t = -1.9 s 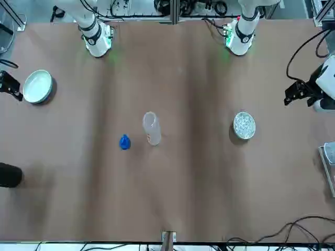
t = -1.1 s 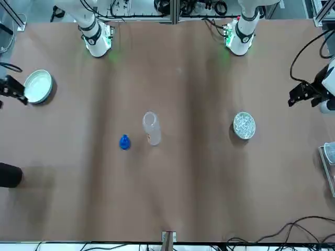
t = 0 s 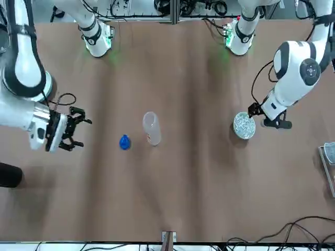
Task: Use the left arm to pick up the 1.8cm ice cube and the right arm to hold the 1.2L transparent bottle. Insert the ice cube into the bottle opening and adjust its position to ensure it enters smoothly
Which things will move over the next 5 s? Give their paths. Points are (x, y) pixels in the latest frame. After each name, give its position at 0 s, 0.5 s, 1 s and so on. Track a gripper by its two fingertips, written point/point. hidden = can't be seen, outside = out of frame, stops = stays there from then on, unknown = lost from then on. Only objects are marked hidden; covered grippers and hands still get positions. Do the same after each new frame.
left gripper: (92, 122)/(83, 145) (104, 121)/(100, 145) (122, 122)/(118, 145) (133, 122)/(130, 144) (139, 121)/(136, 142) (144, 121)/(142, 141) (146, 121)/(145, 141) (147, 121)/(147, 141) (148, 122)/(149, 140) stops
right gripper: (250, 117)/(266, 119) (244, 123)/(259, 124) (240, 124)/(253, 126) (238, 125)/(250, 127) (237, 125)/(249, 127) (237, 125)/(248, 127) (238, 125)/(247, 127) (239, 125)/(246, 127) (240, 125)/(245, 127) stops

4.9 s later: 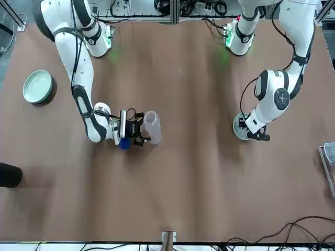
small ice cube: (243, 127) (246, 127) (249, 127) (252, 128) (255, 128) (257, 127) stops
right gripper: (241, 126)/(245, 127) (244, 127)/(248, 127) (247, 127)/(251, 128) (250, 128)/(255, 128) (253, 128)/(258, 128) (255, 127)/(260, 128) stops

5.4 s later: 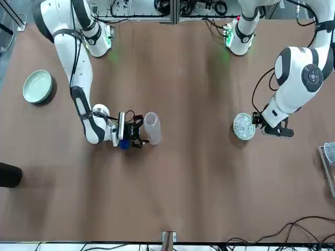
small ice cube: (260, 126) (259, 126) (257, 126) (250, 126) (232, 121) (213, 113) hidden hidden hidden hidden hidden
right gripper: (257, 126)/(262, 127) (256, 126)/(261, 127) (254, 126)/(259, 127) (247, 126)/(252, 127) (230, 121)/(234, 121) (210, 113)/(215, 113) (189, 110)/(194, 109) (169, 109)/(174, 108) (155, 112)/(160, 111) (146, 111)/(151, 110) (144, 112)/(149, 111)

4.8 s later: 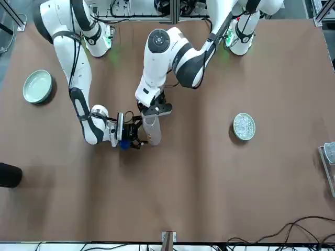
left gripper: (148, 124)/(148, 142) (147, 125)/(147, 142) (147, 125)/(147, 142) (148, 125)/(148, 141) (148, 124)/(148, 141) (148, 124)/(148, 141) (145, 124)/(146, 141) (136, 124)/(137, 144) (117, 127)/(119, 149) (99, 128)/(99, 150) (81, 126)/(74, 147)
right gripper: (144, 112)/(149, 111) (144, 113)/(149, 112) (144, 113)/(149, 112) (144, 114)/(149, 113) (143, 114)/(150, 113) (138, 115)/(154, 111) (144, 117)/(161, 115) (162, 122)/(181, 120) (186, 122)/(207, 122) (210, 119)/(231, 120) (232, 110)/(255, 111)

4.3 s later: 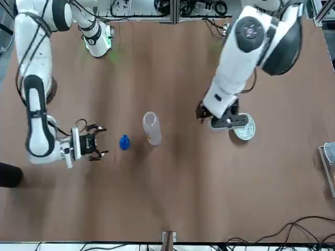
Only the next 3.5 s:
left gripper: (106, 129)/(108, 152) (88, 127)/(84, 148) (70, 125)/(60, 144) (52, 122)/(36, 141) (31, 113)/(16, 124) (15, 105)/(0, 109) stops
right gripper: (201, 123)/(222, 123) (223, 114)/(245, 115) (245, 105)/(269, 106) (267, 96)/(292, 97) (273, 97)/(296, 98) (277, 97)/(300, 98) stops

